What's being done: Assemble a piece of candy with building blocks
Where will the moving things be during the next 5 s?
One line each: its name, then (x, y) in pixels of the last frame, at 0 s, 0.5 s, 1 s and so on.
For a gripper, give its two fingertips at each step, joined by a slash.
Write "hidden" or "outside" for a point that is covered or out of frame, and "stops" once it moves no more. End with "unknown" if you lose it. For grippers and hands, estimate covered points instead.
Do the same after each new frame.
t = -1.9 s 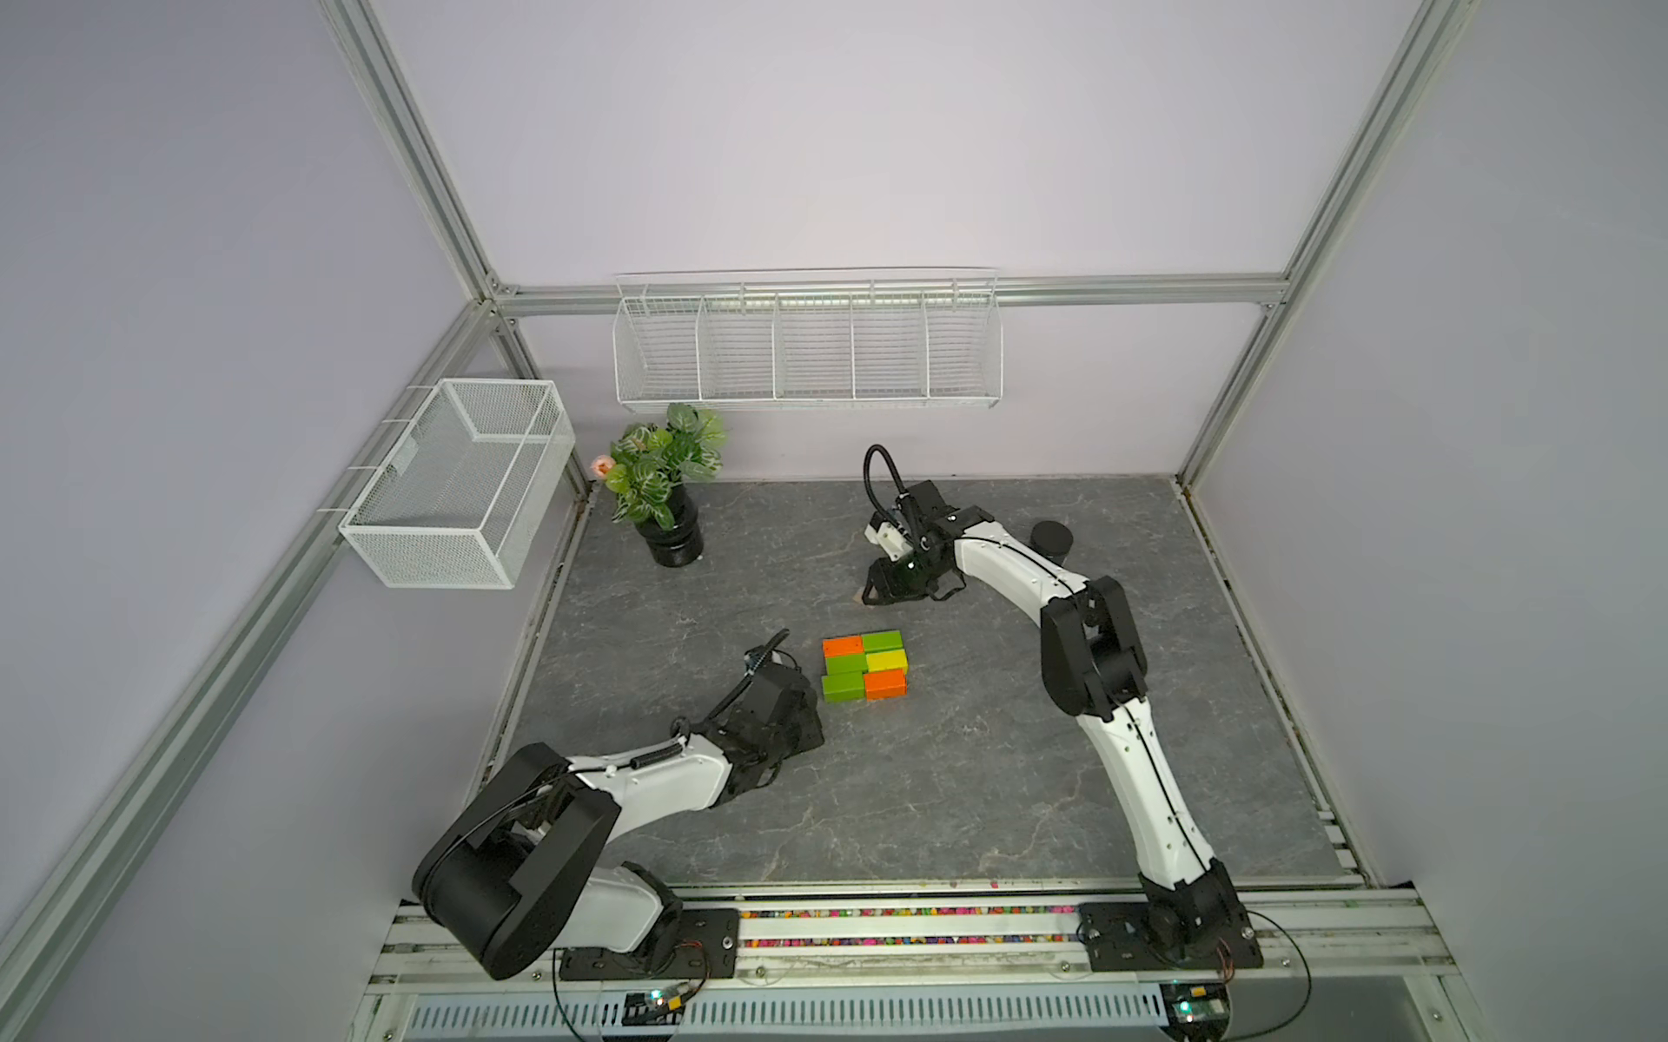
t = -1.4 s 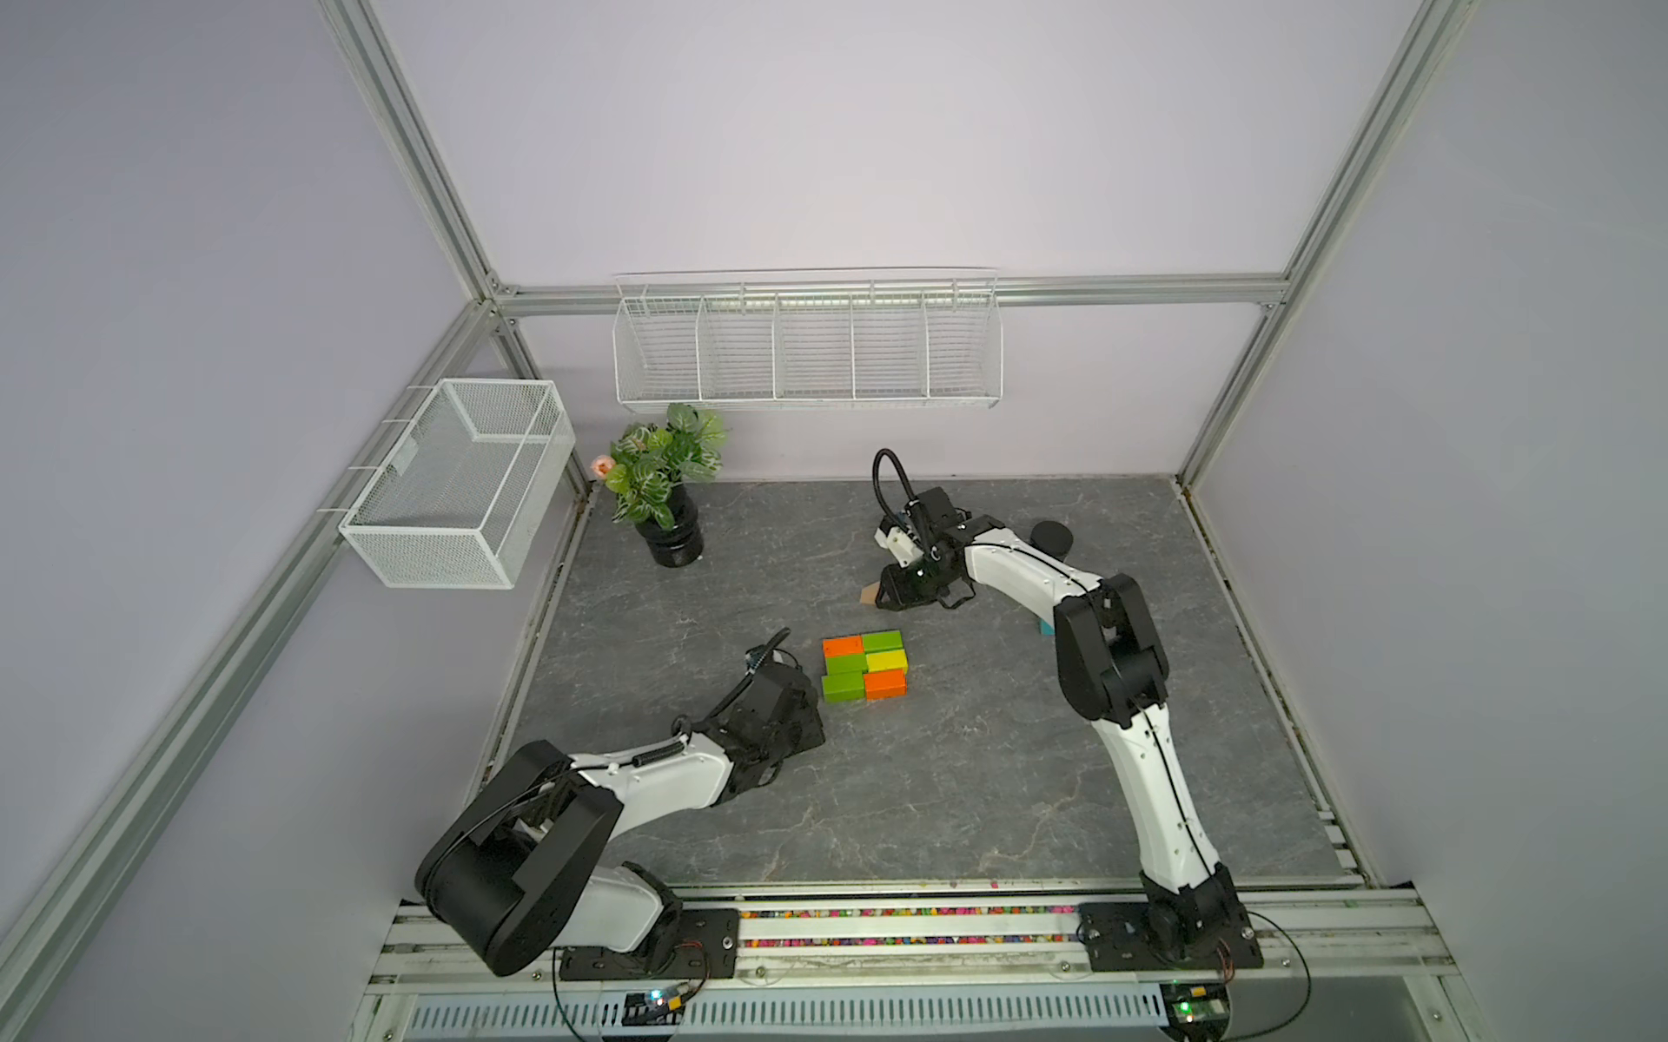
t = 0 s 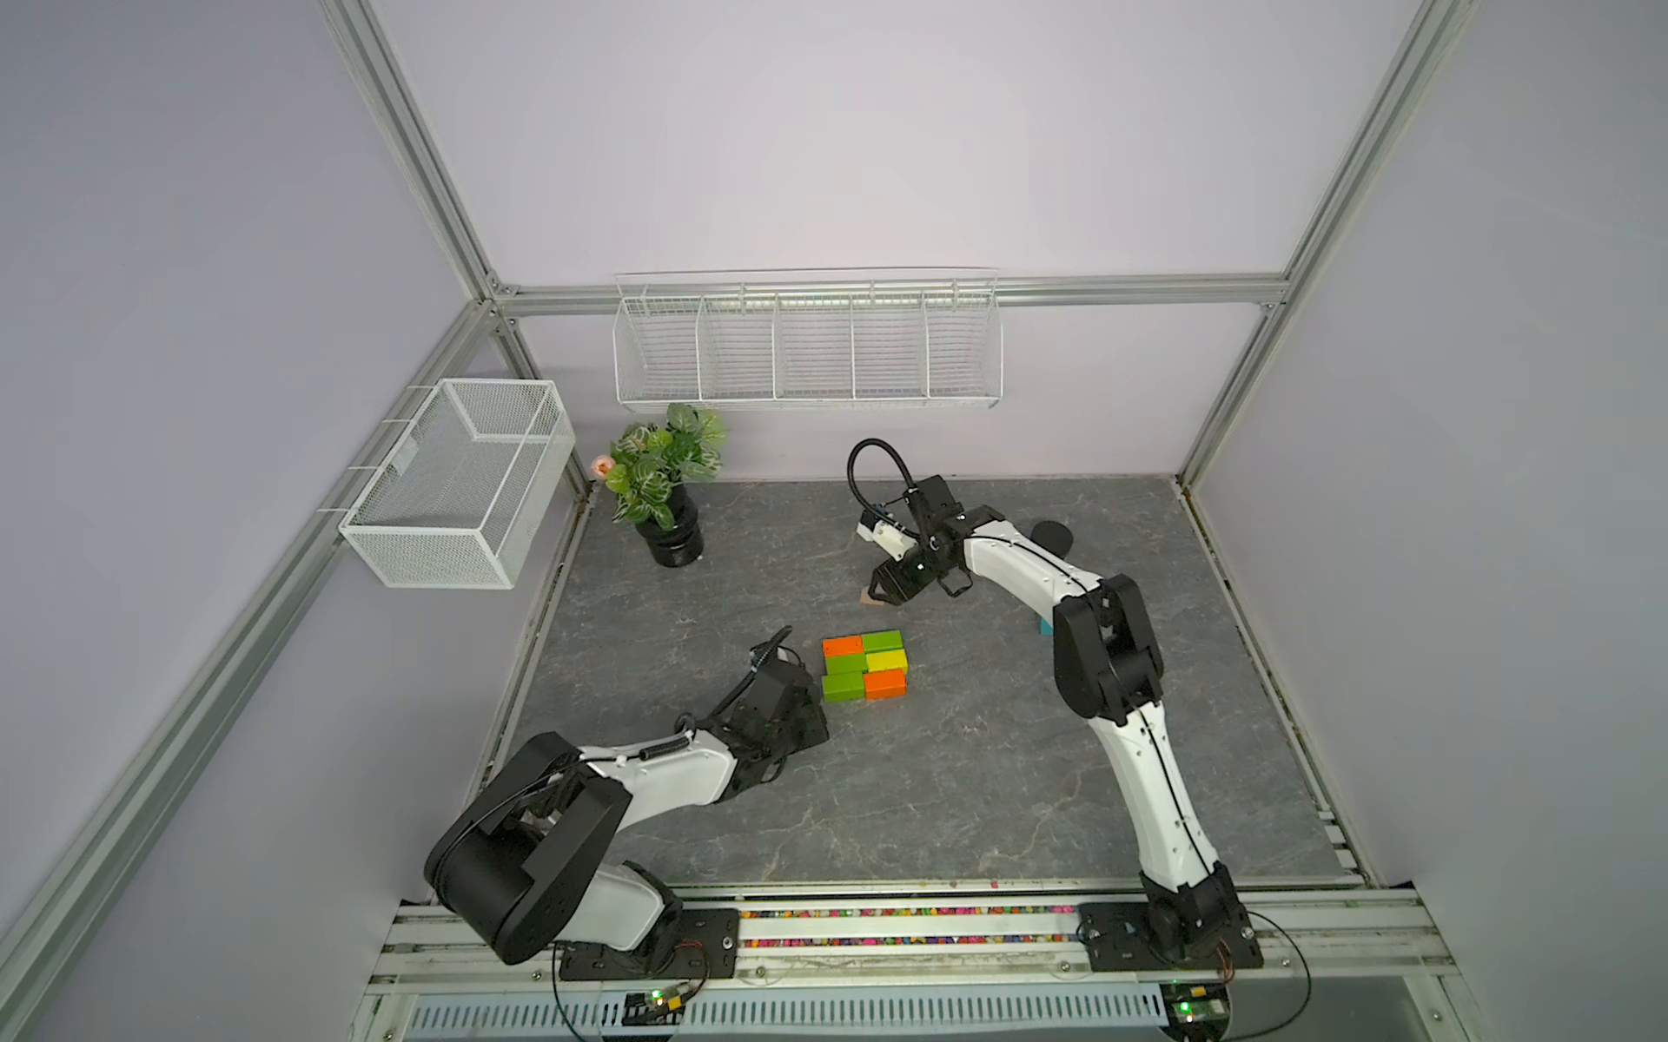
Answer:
robot's left gripper: (812, 718)/(814, 717) (817, 715)/(819, 715) (805, 728)/(807, 727) (804, 729)/(805, 728) (775, 747)/(777, 747) (755, 754)/(756, 753) (762, 744)/(764, 743) (765, 741)/(767, 740) (769, 737)/(771, 737) (775, 732)/(776, 731) (780, 726)/(782, 726)

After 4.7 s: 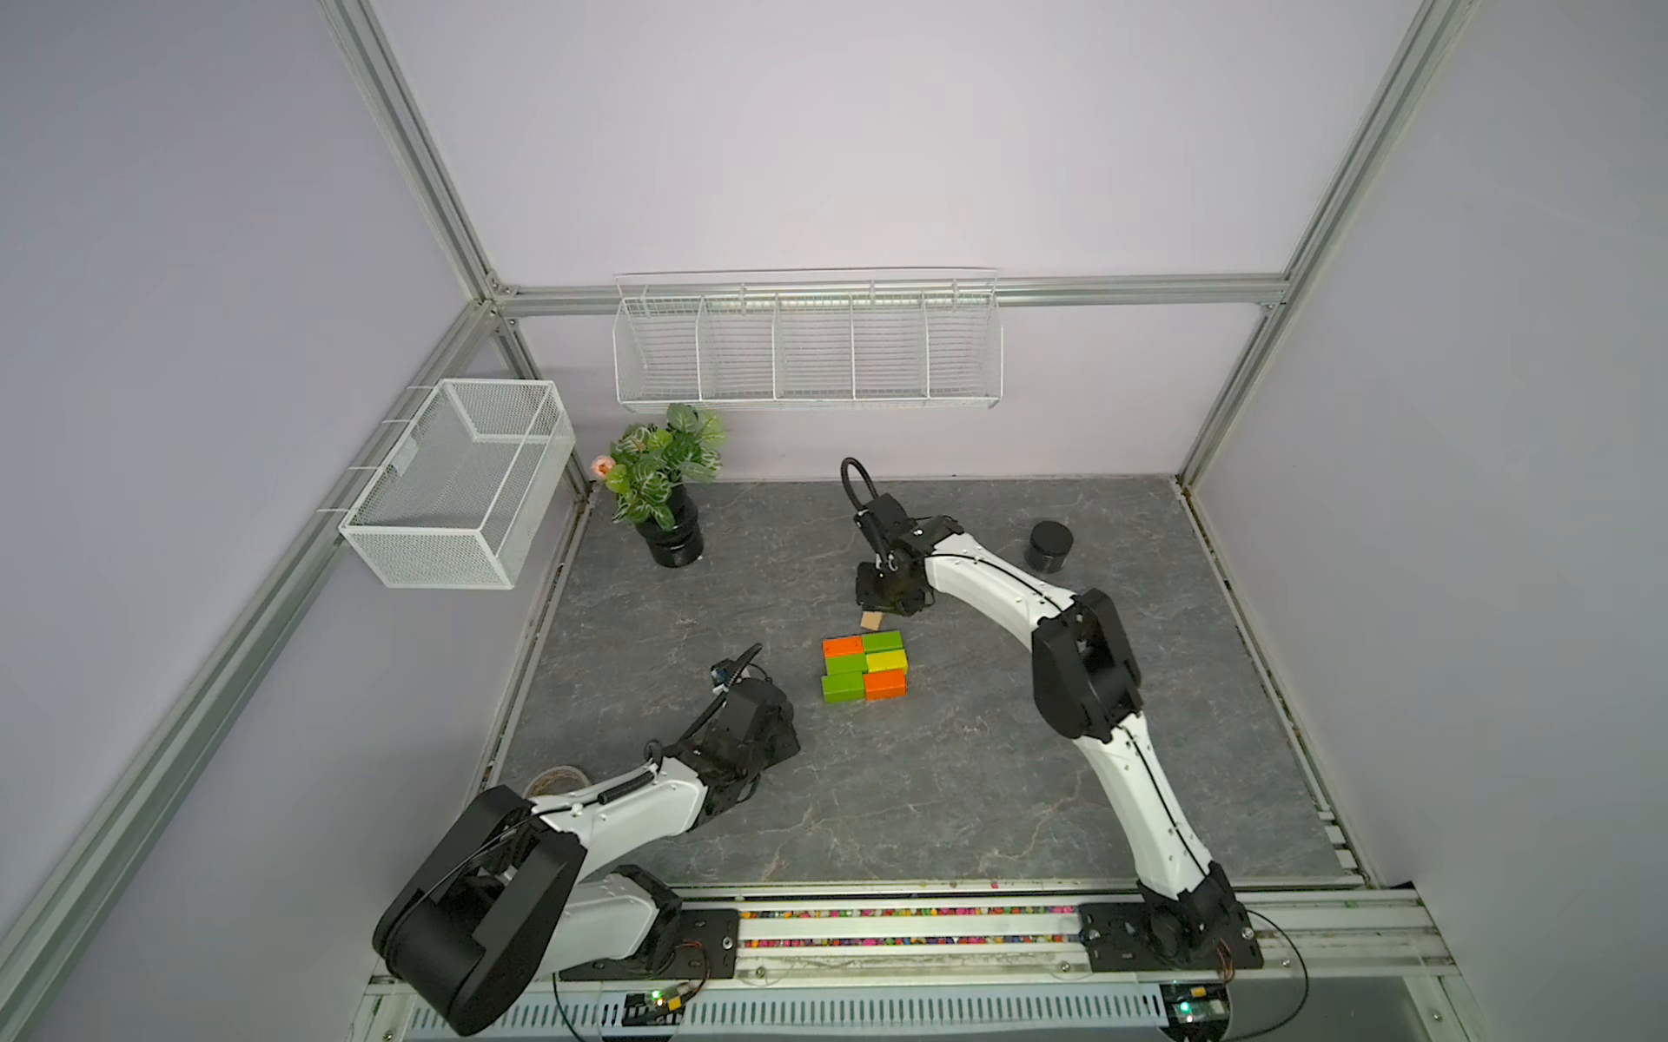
tan wooden triangular block: (873, 615) (855, 570) (860, 591) (873, 586) (873, 587) (871, 589) (865, 589) stops
robot's right gripper: (867, 603)/(885, 604) (854, 557)/(863, 566) (862, 576)/(878, 584) (879, 593)/(898, 597) (867, 554)/(885, 555) (871, 586)/(884, 585) (871, 582)/(878, 582) (879, 586)/(881, 588) (889, 599)/(892, 602) (869, 573)/(884, 575) (845, 579)/(868, 567)

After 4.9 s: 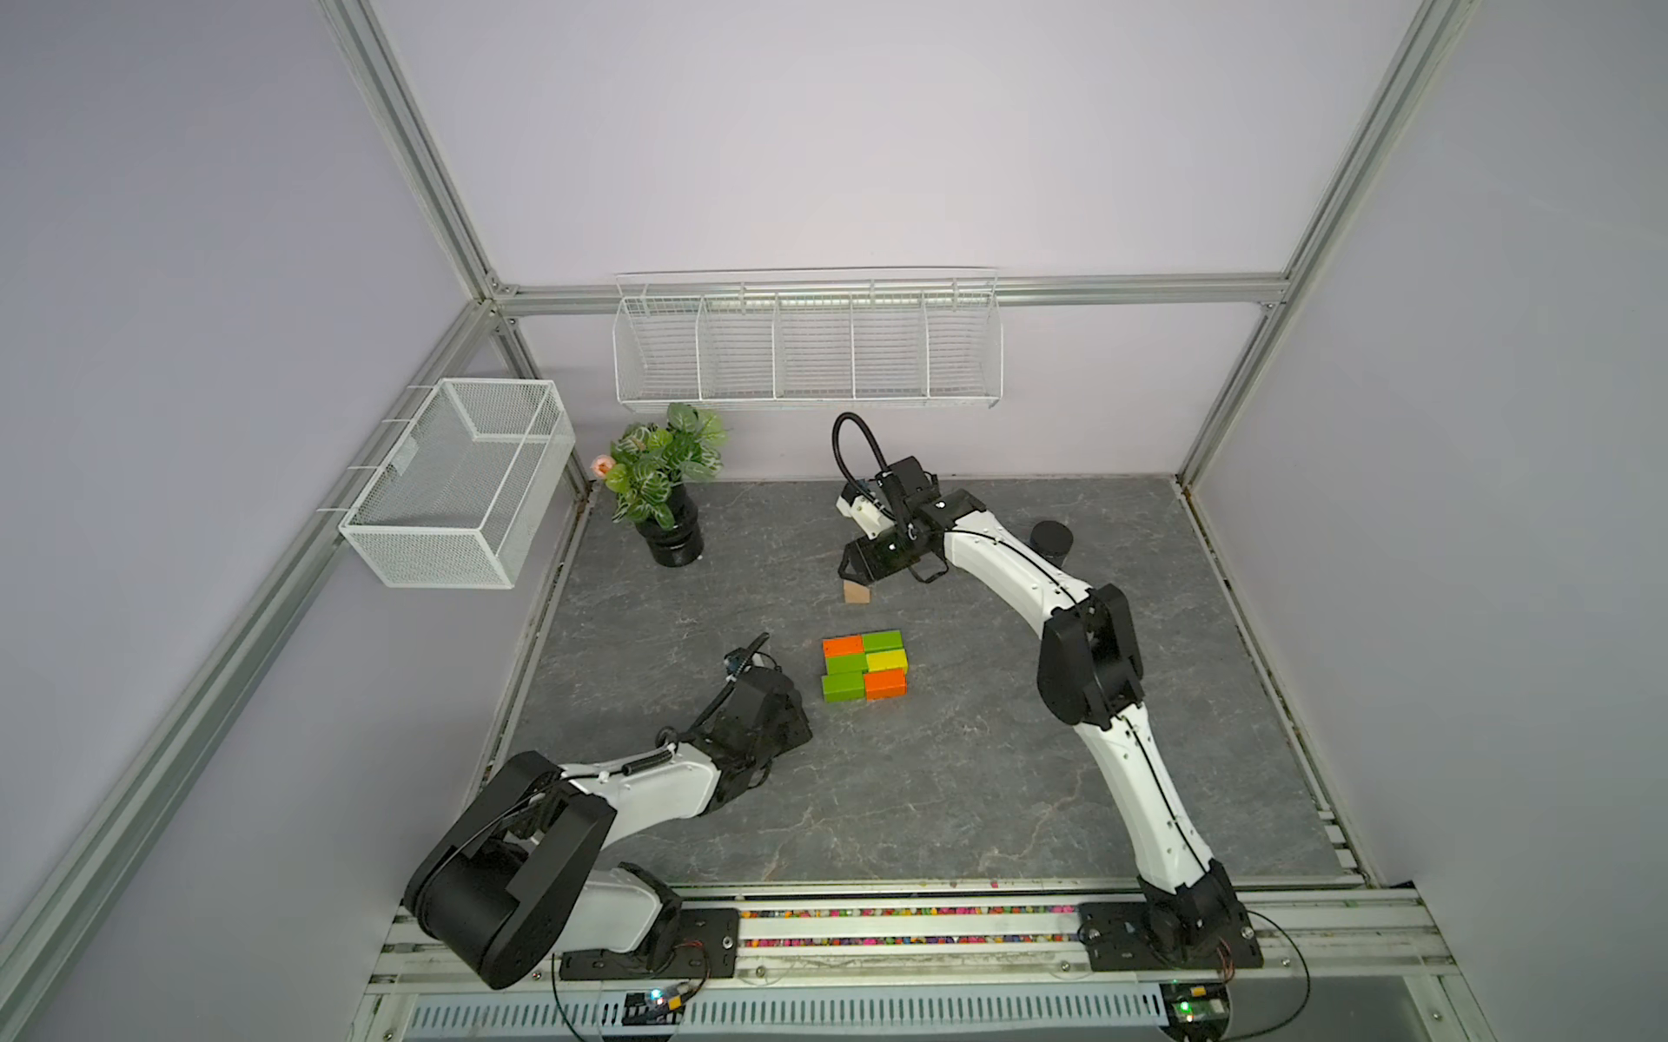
tan wooden triangular block: (855, 591) (855, 591) (854, 592) (850, 594) (847, 591) (894, 544) (951, 619) (940, 708) (956, 740) (993, 745) (993, 745)
robot's left gripper: (792, 718)/(794, 717) (791, 719)/(793, 718) (792, 719)/(794, 718) (793, 717)/(795, 716) (796, 714)/(797, 714) (783, 728)/(784, 727) (758, 748)/(760, 747) stops
robot's right gripper: (841, 573)/(862, 565) (844, 588)/(864, 569) (846, 604)/(869, 578) (840, 607)/(859, 583) (848, 599)/(856, 591) (893, 551)/(901, 551) (938, 637)/(945, 644) (931, 715)/(945, 723) (948, 732)/(971, 739) (996, 727)/(1020, 727) (992, 702)/(1017, 703)

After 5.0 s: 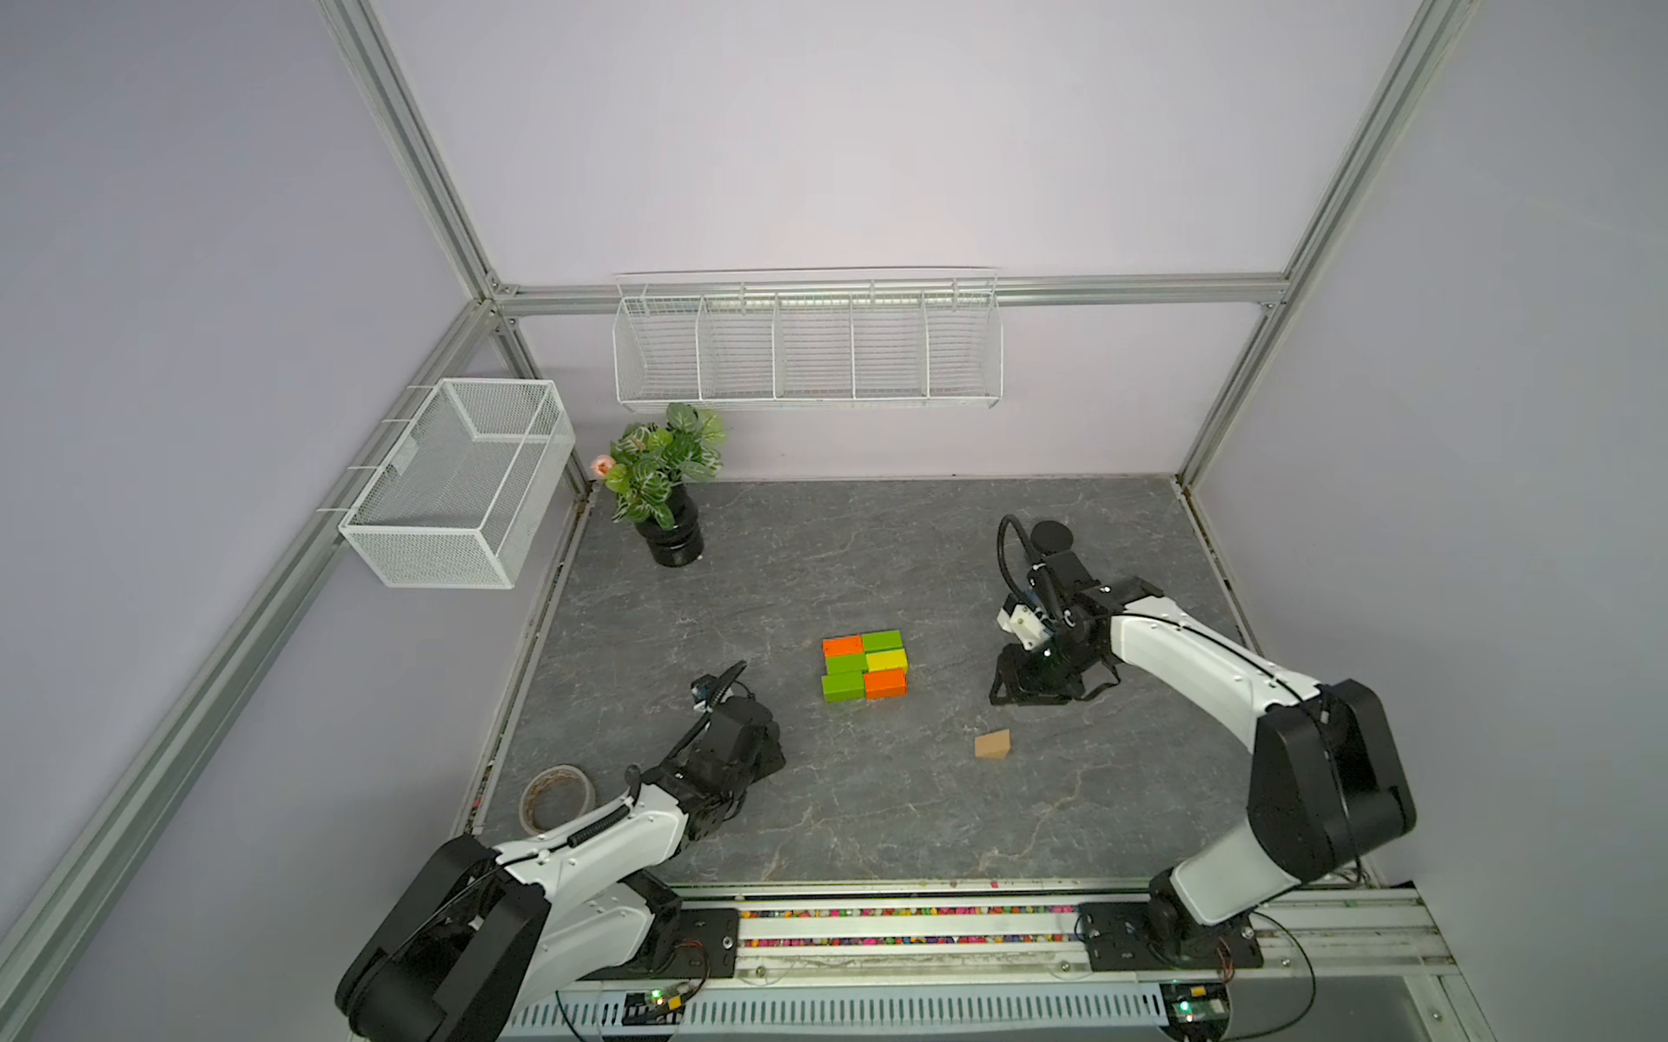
tan wooden triangular block: (993, 745) (993, 745) (979, 741) (954, 723) (947, 708) stops
robot's right gripper: (992, 702)/(1017, 703) (994, 738)/(1014, 739) (983, 742)/(994, 744) (960, 718)/(964, 725) (960, 714)/(962, 718) (966, 708)/(966, 710) (985, 711)/(987, 713) (974, 683)/(995, 689) (954, 691)/(984, 673) (920, 671)/(943, 646) (931, 700)/(953, 670)

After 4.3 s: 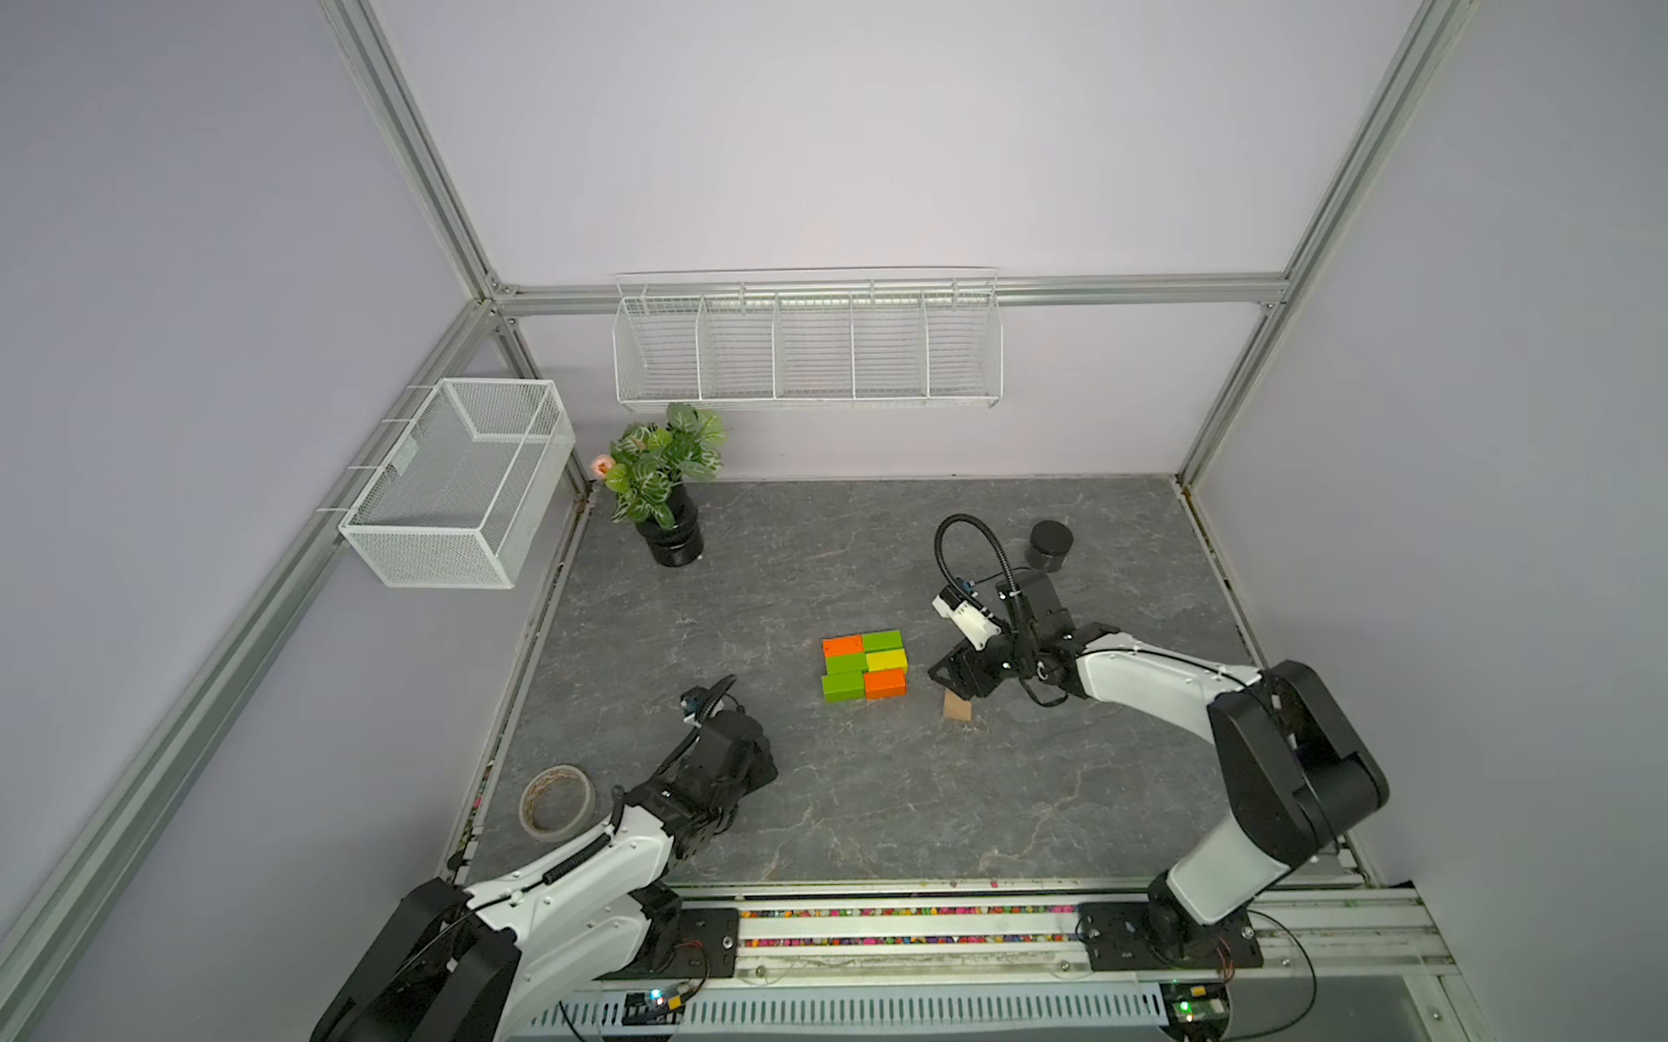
tan wooden triangular block: (956, 706) (956, 706) (956, 706) (956, 706) (949, 679) (942, 651) (902, 608) (877, 593) (873, 590) (879, 602) (894, 634)
robot's left gripper: (753, 751)/(755, 750) (754, 750)/(755, 749) (754, 748)/(756, 747) (755, 748)/(756, 747) (755, 747)/(757, 746) (747, 739)/(749, 738) (769, 682)/(775, 680) (831, 593)/(858, 596) (861, 601)/(881, 604) (860, 602)/(871, 604) (841, 622)/(843, 622)
robot's right gripper: (930, 675)/(955, 653) (929, 685)/(953, 654) (939, 723)/(960, 692) (941, 718)/(959, 690) (939, 703)/(948, 689) (936, 650)/(947, 640) (906, 580)/(904, 579) (874, 577)/(871, 582) (872, 572)/(869, 577) (878, 577)/(875, 582) (891, 606)/(893, 609)

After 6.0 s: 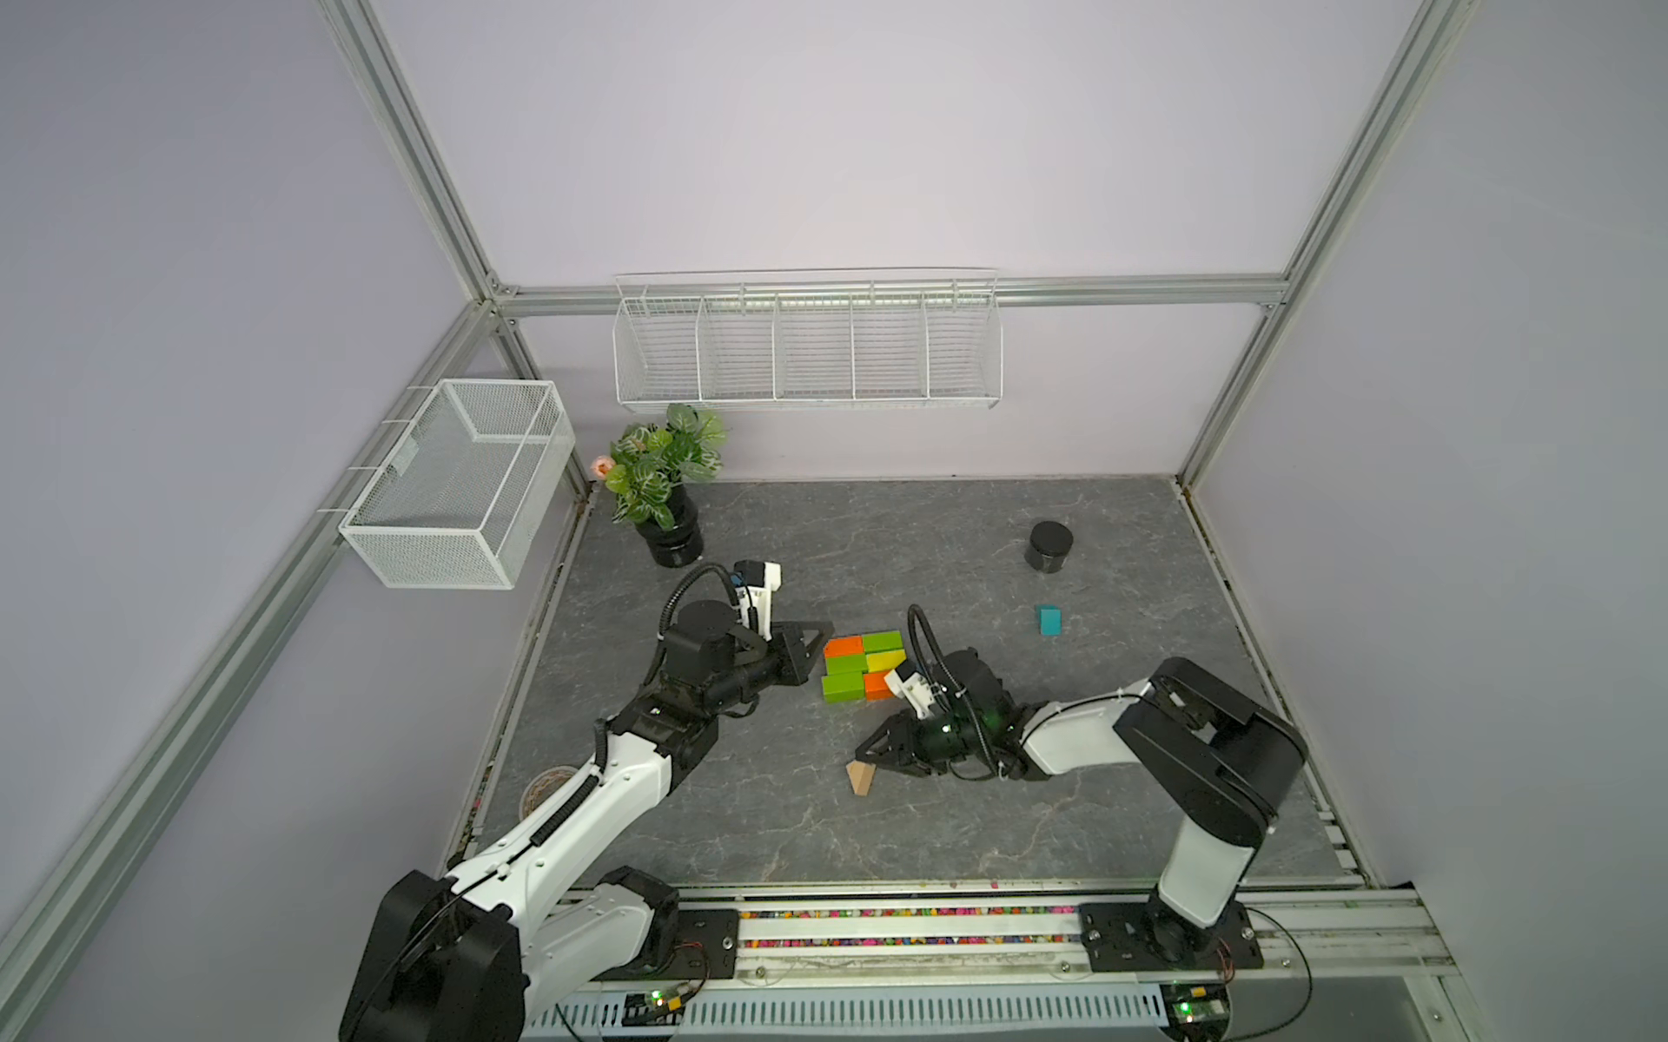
tan wooden triangular block: (860, 776) (873, 787) (880, 783) (891, 778) (904, 776) (904, 776) (899, 771) (884, 755) (867, 733) (861, 718) (858, 714)
robot's right gripper: (857, 755)/(867, 760) (868, 766)/(882, 766) (869, 768)/(886, 768) (883, 757)/(905, 755) (968, 751)/(970, 750) (952, 801)/(953, 800) (902, 787)/(903, 786) (881, 766)/(882, 765) (867, 741)/(869, 740) (864, 731)/(865, 730) (859, 724)/(861, 723)

